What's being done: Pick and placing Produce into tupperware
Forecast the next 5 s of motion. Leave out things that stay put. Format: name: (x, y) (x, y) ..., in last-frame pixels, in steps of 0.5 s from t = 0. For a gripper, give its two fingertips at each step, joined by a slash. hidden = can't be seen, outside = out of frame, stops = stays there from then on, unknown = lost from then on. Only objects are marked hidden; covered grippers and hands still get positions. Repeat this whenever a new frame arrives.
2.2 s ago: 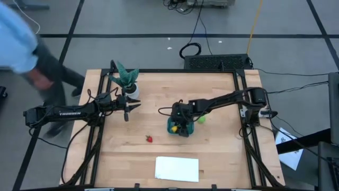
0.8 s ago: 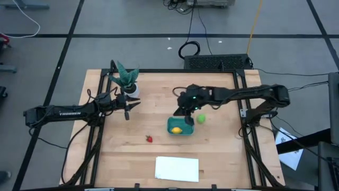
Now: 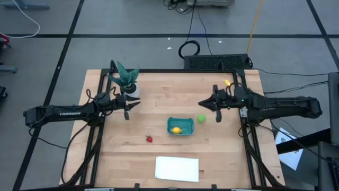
robot's left gripper: (140, 99)/(141, 102) (140, 100)/(141, 103) (140, 100)/(141, 103) (141, 101)/(141, 104) (142, 105)/(142, 108) (143, 107)/(142, 111) (148, 113)/(147, 117) (150, 122)/(148, 125) (150, 131)/(148, 135) (154, 131)/(148, 140) (154, 135)/(149, 143)
robot's right gripper: (199, 103)/(199, 103) (206, 103)/(206, 103) (206, 104)/(206, 104) (206, 104)/(206, 104) stops

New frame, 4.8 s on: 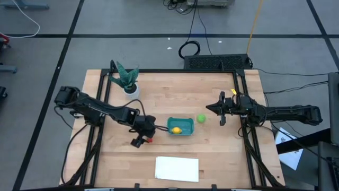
red strawberry: (149, 139) (149, 139) hidden hidden hidden hidden hidden (153, 112) (163, 113) (173, 116) (175, 121)
robot's left gripper: (154, 134)/(149, 142) (153, 136)/(147, 144) (152, 137)/(148, 143) (152, 138)/(149, 142) (150, 135)/(148, 139) (154, 129)/(151, 133) (154, 116)/(151, 121) (155, 110)/(153, 115) (169, 111)/(167, 116) (175, 115)/(173, 120) (177, 120)/(174, 125)

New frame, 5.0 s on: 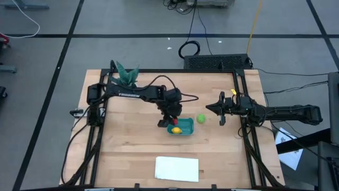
red strawberry: (175, 121) (180, 118) (181, 121) (182, 124) (182, 125) stops
robot's left gripper: (177, 120)/(174, 125) (182, 118)/(180, 123) (183, 121)/(182, 125) (183, 124)/(182, 128) (183, 124)/(182, 128) (182, 124)/(181, 128) (182, 124)/(181, 129) (183, 123)/(182, 129) (183, 118)/(182, 123) (183, 117)/(183, 117) (180, 108)/(180, 109)

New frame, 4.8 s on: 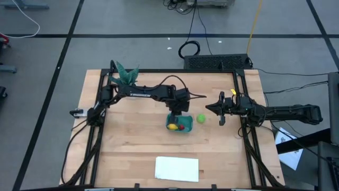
robot's left gripper: (181, 114)/(181, 114) (177, 97)/(177, 97) (160, 84)/(160, 84) (155, 92)/(155, 92) (147, 97)/(147, 97) (144, 97)/(144, 97) (142, 100)/(142, 100) stops
robot's right gripper: (205, 106)/(205, 106) (205, 107)/(205, 107) (205, 107)/(205, 107) (205, 107)/(205, 107) (205, 107)/(205, 107) (205, 107)/(205, 107) (206, 106)/(206, 106) (204, 104)/(204, 104) (200, 101)/(200, 101) (200, 103)/(200, 103) (202, 105)/(202, 105)

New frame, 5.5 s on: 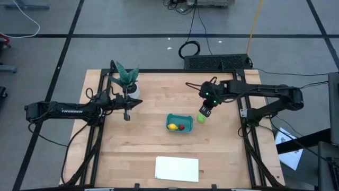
robot's right gripper: (203, 106)/(204, 105) (203, 110)/(203, 110) (203, 109)/(203, 109) (201, 115)/(205, 110) (200, 119)/(206, 114) (199, 120)/(205, 115) (199, 119)/(205, 115) (199, 120)/(205, 116) (198, 120)/(203, 116) (197, 120)/(202, 116) (196, 118)/(200, 113)

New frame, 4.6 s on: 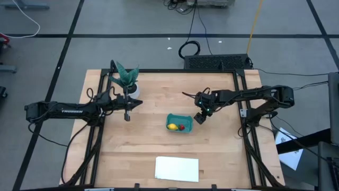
green lime: hidden hidden hidden (194, 99) (188, 105) (185, 110) (182, 115) (181, 119) (183, 121) stops
robot's right gripper: (197, 120)/(202, 116) (196, 116)/(200, 112) (194, 109)/(197, 105) (193, 103)/(197, 99) (187, 108)/(190, 103) (182, 108)/(185, 103) (182, 117)/(183, 111) (183, 123)/(182, 117) (187, 124)/(185, 118) (187, 126)/(185, 120) (185, 127)/(183, 121)

